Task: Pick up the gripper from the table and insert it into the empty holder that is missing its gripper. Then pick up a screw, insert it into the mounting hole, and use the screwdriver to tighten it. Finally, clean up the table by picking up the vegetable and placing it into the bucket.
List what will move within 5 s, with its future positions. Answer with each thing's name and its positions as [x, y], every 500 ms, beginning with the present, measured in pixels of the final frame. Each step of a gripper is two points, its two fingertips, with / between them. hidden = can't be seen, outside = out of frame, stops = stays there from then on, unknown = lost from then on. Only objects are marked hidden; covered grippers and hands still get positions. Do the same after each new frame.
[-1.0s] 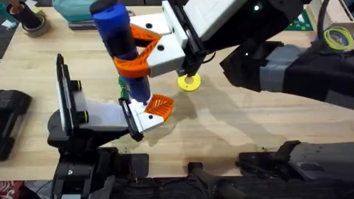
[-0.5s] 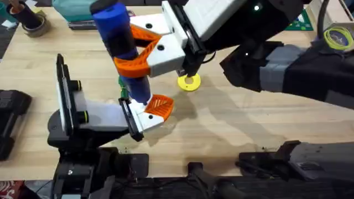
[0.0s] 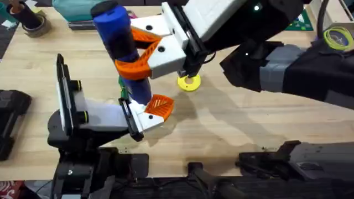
blue electric screwdriver: [124, 55] [124, 56] [124, 57] [125, 58] [125, 58] [138, 41] [159, 11] [209, 18] [242, 57] [253, 74] [254, 75]
left gripper: [173, 99]/[174, 102] [173, 99]/[174, 102] [173, 99]/[174, 102] [173, 99]/[174, 102] [173, 99]/[174, 102] [173, 99]/[174, 102] [173, 99]/[174, 102] [173, 99]/[174, 102] [173, 99]/[174, 102] [173, 99]/[174, 102] [168, 92]/[179, 112]
right gripper: [115, 61]/[116, 34] [116, 63]/[116, 36] [117, 64]/[117, 37] [117, 64]/[117, 37] [117, 65]/[117, 38] outside outside [201, 20]/[209, 9] [227, 61]/[233, 50] [239, 85]/[243, 65] [237, 86]/[244, 50]

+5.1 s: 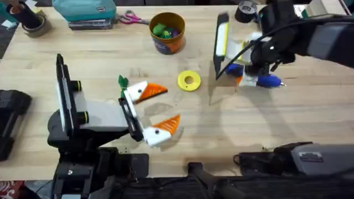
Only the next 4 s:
green toy vegetable: [124, 88] [124, 88] [124, 88] [124, 88] [124, 88] [124, 88] [122, 89] [123, 77] [142, 21]
left gripper: [167, 90]/[180, 115] [146, 76]/[168, 95] [125, 62]/[156, 75] [104, 62]/[140, 67] [100, 79]/[134, 76] [108, 91]/[138, 86] [116, 90]/[127, 88] [120, 78]/[126, 78] [137, 17]/[144, 18]
right gripper: [237, 86]/[244, 45] [247, 57]/[270, 26] [257, 28]/[295, 8] [261, 19]/[306, 2] [260, 22]/[306, 5] stops

